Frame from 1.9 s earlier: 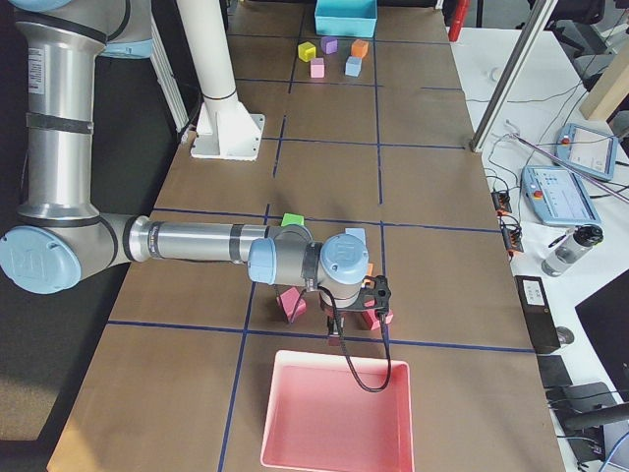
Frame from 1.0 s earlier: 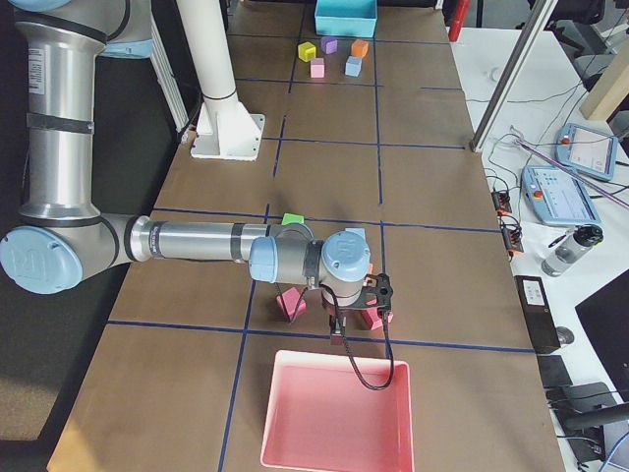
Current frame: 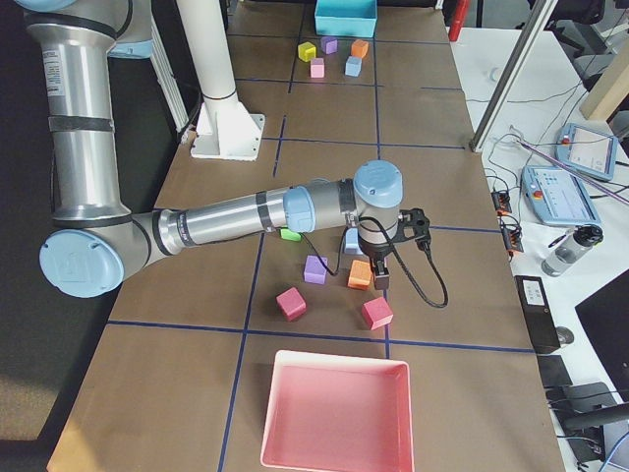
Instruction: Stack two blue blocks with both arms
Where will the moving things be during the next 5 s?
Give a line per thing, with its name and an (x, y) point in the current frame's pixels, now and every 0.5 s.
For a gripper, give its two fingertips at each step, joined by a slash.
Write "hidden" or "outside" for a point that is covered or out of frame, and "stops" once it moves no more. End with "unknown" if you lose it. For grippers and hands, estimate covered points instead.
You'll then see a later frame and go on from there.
light blue block: (355, 241) (355, 241) (355, 241) (355, 241) (355, 241) (355, 241) (357, 235) (363, 209) (366, 158) (361, 136) (354, 133)
robot's right gripper: (373, 252)/(379, 285) (369, 220)/(370, 249) (360, 216)/(362, 241) (355, 218)/(359, 240) (352, 226)/(356, 247) (349, 232)/(353, 253) (350, 235)/(353, 248) (361, 204)/(363, 216) (363, 151)/(366, 161) (357, 126)/(357, 134) (351, 129)/(350, 137)

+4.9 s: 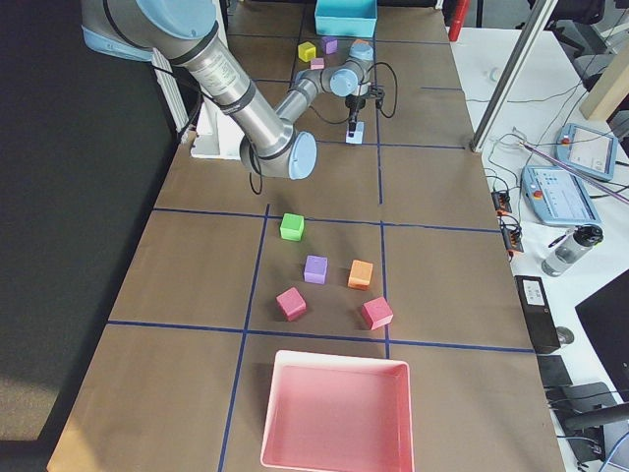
robot's left gripper: outside outside outside outside outside (364, 13)/(357, 22) (364, 43)/(358, 52) (360, 54)/(354, 63) (356, 59)/(349, 68) (354, 63)/(349, 69) (352, 57)/(348, 63)
robot's right gripper: (352, 129)/(351, 136) (349, 131)/(348, 139) (350, 125)/(348, 138) (359, 106)/(357, 121) (366, 88)/(363, 104) (374, 115)/(377, 134) (377, 154)/(384, 176) (377, 176)/(384, 201) (376, 181)/(383, 206) (377, 182)/(383, 207) (376, 197)/(384, 224)

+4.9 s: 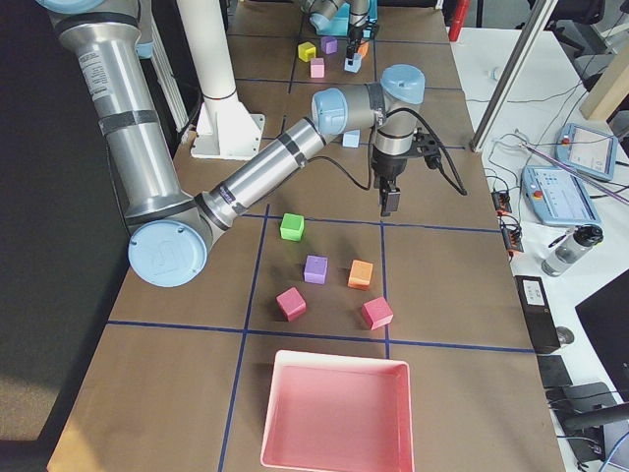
light blue block: (353, 63) (356, 55) (358, 61) (360, 75) (360, 90) (356, 104) (354, 114) (353, 117) (353, 120) stops
robot's left gripper: (352, 60)/(349, 65) (353, 50)/(350, 56) (359, 49)/(356, 55) (362, 63)/(360, 70) (358, 85)/(357, 92) (353, 105)/(353, 113) (352, 111)/(351, 119) (353, 115)/(353, 123) stops
robot's right gripper: (378, 189)/(385, 215) (361, 228)/(369, 258) (349, 281)/(358, 315) (341, 300)/(348, 335) (340, 302)/(344, 337) (340, 301)/(345, 337) stops

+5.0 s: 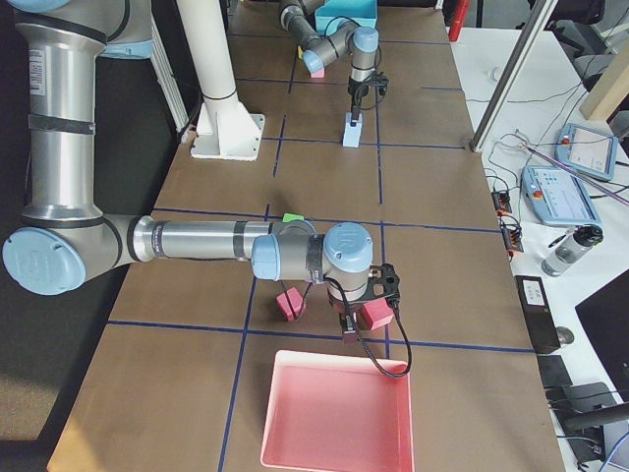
robot's left gripper: (352, 115)/(352, 126) (353, 111)/(353, 124) (349, 84)/(348, 96) (353, 49)/(350, 60) (366, 17)/(360, 29) outside/(361, 3) outside/(351, 1) outside stops
robot's right gripper: (344, 299)/(349, 335) (344, 299)/(349, 335) (341, 302)/(345, 338) (334, 308)/(337, 344) (335, 303)/(336, 339) (336, 301)/(337, 337) (336, 301)/(337, 337) (338, 300)/(339, 336) stops

